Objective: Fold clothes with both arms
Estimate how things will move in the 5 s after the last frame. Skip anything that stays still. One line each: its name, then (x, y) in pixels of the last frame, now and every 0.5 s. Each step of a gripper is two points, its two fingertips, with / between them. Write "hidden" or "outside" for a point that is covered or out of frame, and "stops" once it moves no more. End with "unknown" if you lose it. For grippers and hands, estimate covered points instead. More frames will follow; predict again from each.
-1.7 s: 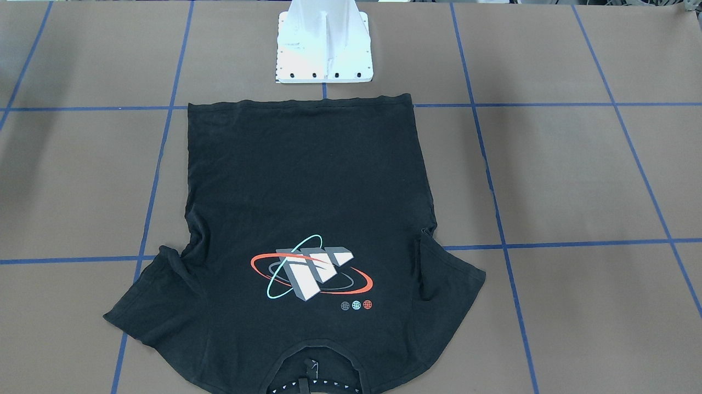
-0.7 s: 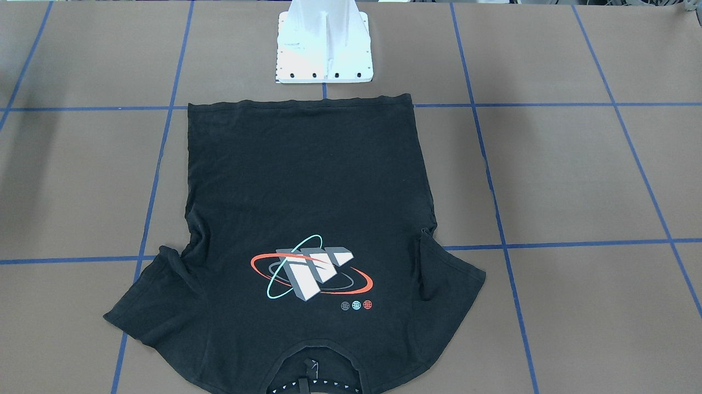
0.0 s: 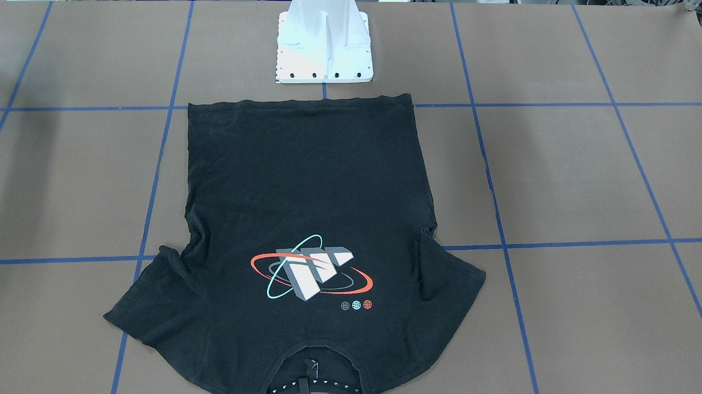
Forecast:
robot's left gripper: outside outside (694, 205)/(638, 180) (681, 206)/(627, 180) (673, 207)/(620, 181) (670, 211)/(618, 185) stops
robot's right gripper: outside outside outside (79, 292)/(34, 299) (115, 308)/(77, 314) (120, 310)/(93, 314) (118, 316)/(99, 319) (115, 320)/(110, 321) (126, 322)/(126, 322) (193, 322)/(193, 322) (251, 323)/(251, 323)

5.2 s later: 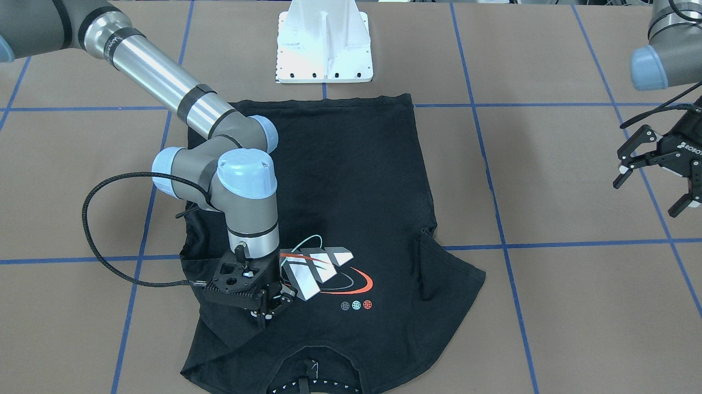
robot's left gripper: (667, 214)/(616, 188) (667, 215)/(615, 189) (625, 245)/(576, 226) (547, 260)/(504, 254) (511, 269)/(475, 271) (494, 282)/(467, 285) (487, 284)/(469, 286) (481, 284)/(478, 285) (477, 283)/(477, 283) (456, 290)/(455, 290) (424, 297)/(423, 297)
robot's right gripper: (264, 325)/(263, 325) (277, 329)/(261, 325) (262, 318)/(217, 313) (156, 281)/(102, 286) (25, 251)/outside outside stops

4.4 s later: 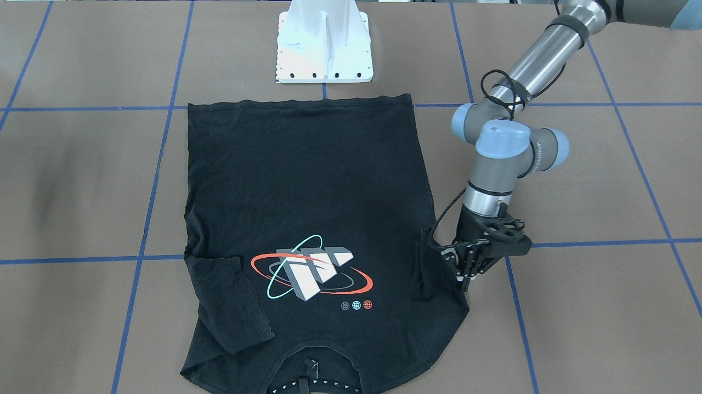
robot's left gripper: (461, 289)/(461, 289) (429, 296)/(428, 296) (402, 298)/(401, 298) (385, 292)/(383, 292) (405, 256)/(364, 252) (433, 195)/(388, 181) (452, 167)/(411, 154) (437, 140)/(400, 131) (429, 115)/(396, 109) (424, 101)/(394, 96) (414, 99)/(397, 97)
robot's right gripper: outside outside outside outside outside (45, 204)/outside (111, 138)/(67, 141) (145, 112)/(106, 116) (173, 105)/(137, 108) (180, 103)/(144, 106) (182, 102)/(146, 106)

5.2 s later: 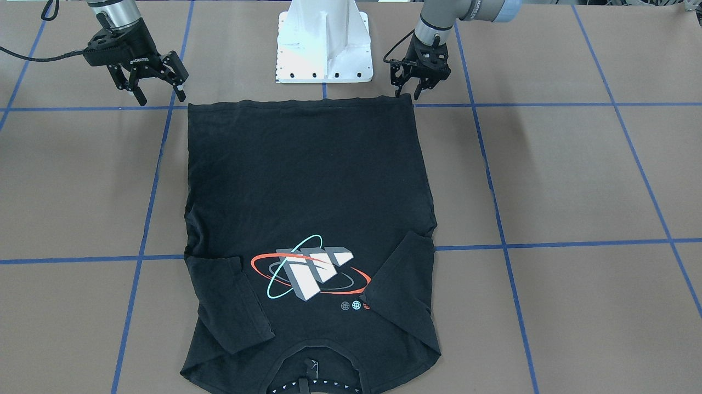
robot's left gripper: (414, 99)/(397, 97) (414, 101)/(398, 99) (406, 100)/(405, 100) (404, 99)/(404, 99) (405, 99)/(405, 99) (406, 100)/(405, 100) (406, 100)/(405, 100) (406, 100)/(405, 100) (405, 100)/(405, 100) (408, 98)/(408, 98) (406, 83)/(405, 83)
robot's right gripper: (183, 102)/(147, 106) (184, 102)/(148, 106) (184, 102)/(148, 106) (186, 105)/(151, 108) (198, 110)/(166, 112) (202, 112)/(180, 115) (198, 111)/(186, 113) (195, 110)/(190, 111) (196, 107)/(196, 107) (187, 108)/(186, 108) (187, 85)/(186, 86)

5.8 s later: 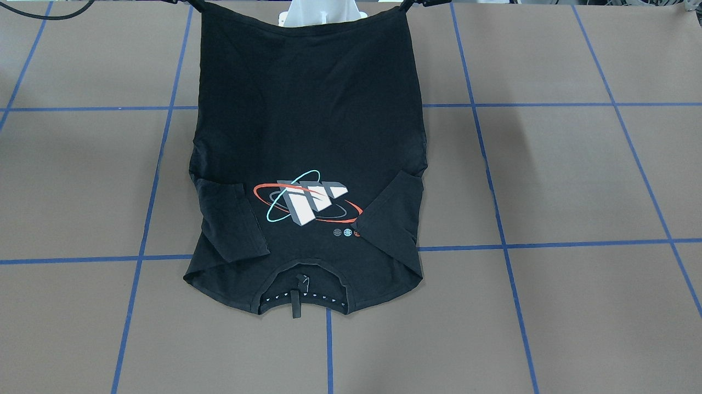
black printed T-shirt: (308, 163) (307, 184) (306, 201) (305, 218) (305, 229) (306, 234) (307, 237) stops
robot's left gripper: (402, 13)/(402, 12) (404, 69)/(403, 68) (424, 125)/(423, 125) (426, 176)/(426, 176) (429, 232)/(428, 232) (433, 272)/(432, 272) (442, 283)/(441, 283) (445, 288)/(438, 287) (461, 267)/(419, 256) (471, 219)/(431, 205) (443, 190)/(409, 179)
robot's right gripper: (204, 10)/(204, 11) (180, 69)/(179, 69) (169, 151)/(169, 151) (167, 200)/(166, 200) (170, 227)/(169, 227) (159, 252)/(158, 252) (147, 263)/(146, 263) (153, 271)/(142, 270) (179, 271)/(131, 269) (181, 263)/(132, 263) (182, 261)/(132, 261)

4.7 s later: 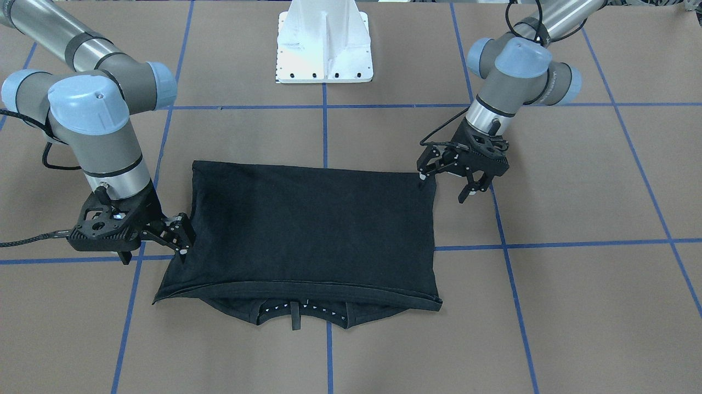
black printed T-shirt: (309, 241) (309, 241) (309, 241) (311, 241) (314, 242) (325, 248) (355, 268) (383, 287) (387, 288) (391, 289) (394, 290)
robot's left gripper: (460, 203)/(423, 191) (439, 187)/(407, 178) (438, 192)/(409, 183) (429, 192)/(410, 186) (419, 188)/(418, 188) (443, 200)/(442, 199) (491, 270)/(490, 269) (520, 341)/(518, 340) (554, 349)/(534, 343) (589, 319)/(539, 302) (589, 310)/(540, 295)
robot's right gripper: (182, 261)/(132, 262) (183, 261)/(133, 261) (183, 261)/(133, 261) (183, 261)/(133, 261) (183, 261)/(133, 261) (184, 260)/(135, 261) (189, 258)/(139, 259) (195, 255)/(147, 256) (209, 253)/(162, 253) (267, 277)/(225, 273) (302, 284)/(268, 278)

